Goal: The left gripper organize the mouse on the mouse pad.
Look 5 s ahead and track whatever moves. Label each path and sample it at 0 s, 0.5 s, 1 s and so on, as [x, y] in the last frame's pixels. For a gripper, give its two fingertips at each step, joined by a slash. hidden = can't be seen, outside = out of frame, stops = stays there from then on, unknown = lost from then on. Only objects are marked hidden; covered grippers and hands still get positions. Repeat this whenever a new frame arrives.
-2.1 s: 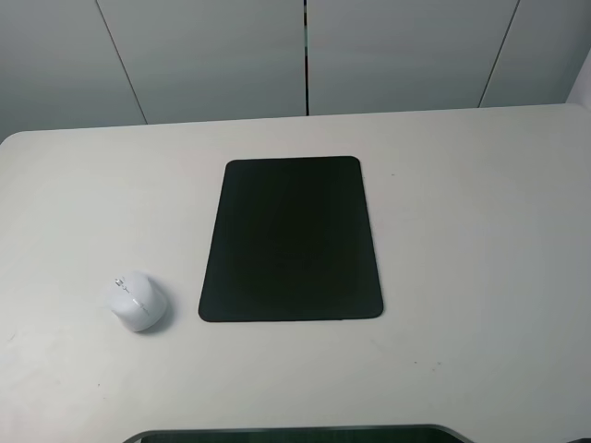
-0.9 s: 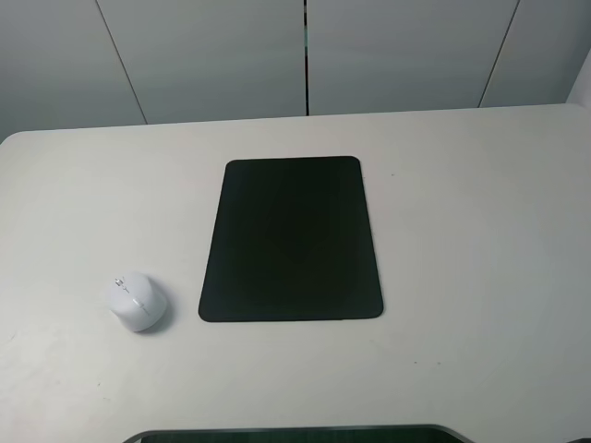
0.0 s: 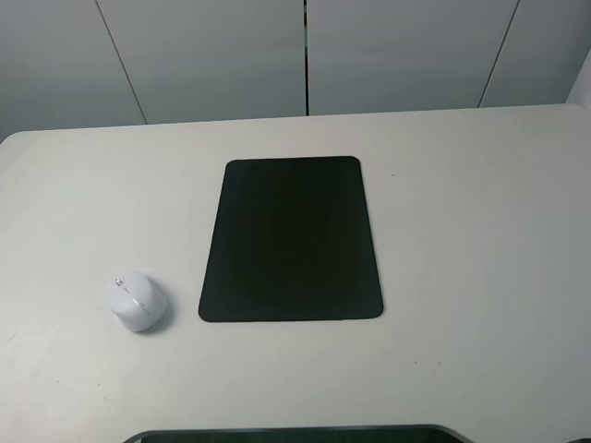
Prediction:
left gripper: outside outside outside outside outside outside [15, 282]/[96, 248] [46, 304]/[124, 267] [77, 321]/[145, 282] [90, 318]/[153, 277] [92, 319]/[153, 276]

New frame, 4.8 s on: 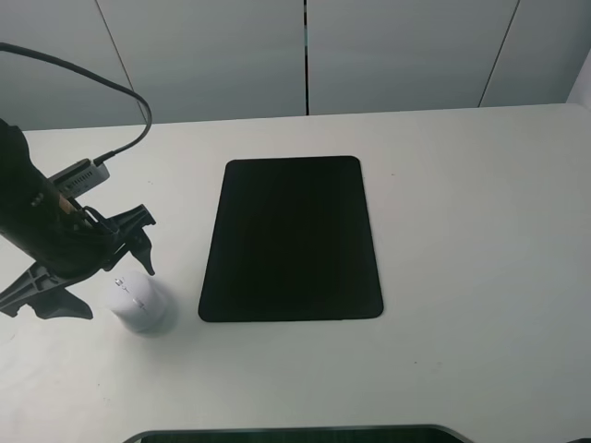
left gripper: [91, 317]/[153, 274] [93, 322]/[153, 279] [101, 318]/[159, 275] [102, 319]/[161, 277] [104, 324]/[164, 284] [102, 324]/[163, 286] [102, 330]/[163, 293] [105, 332]/[165, 296] [106, 332]/[166, 296] [110, 330]/[163, 298] [113, 322]/[161, 295]

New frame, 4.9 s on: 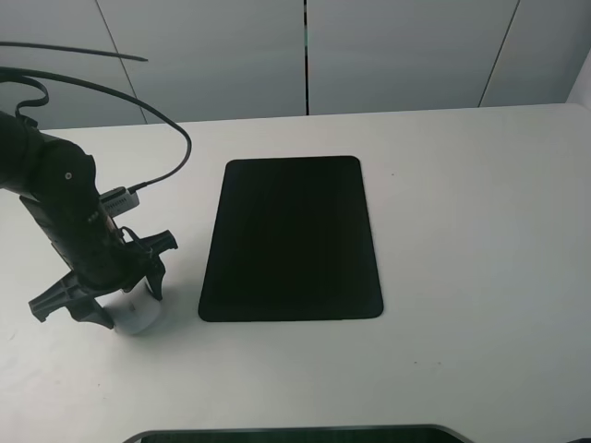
white computer mouse: [132, 304] [135, 282] [137, 260] [145, 238] [177, 218] [238, 207] [274, 206] [283, 212] stops
left gripper: [113, 328]/[160, 299] [114, 304]/[164, 282] [116, 280]/[167, 265] [122, 251]/[174, 247] [155, 229]/[205, 226] [217, 218]/[263, 215] [255, 217]/[298, 214] [264, 223]/[305, 219] [263, 223]/[306, 220] [257, 220]/[311, 216] outside

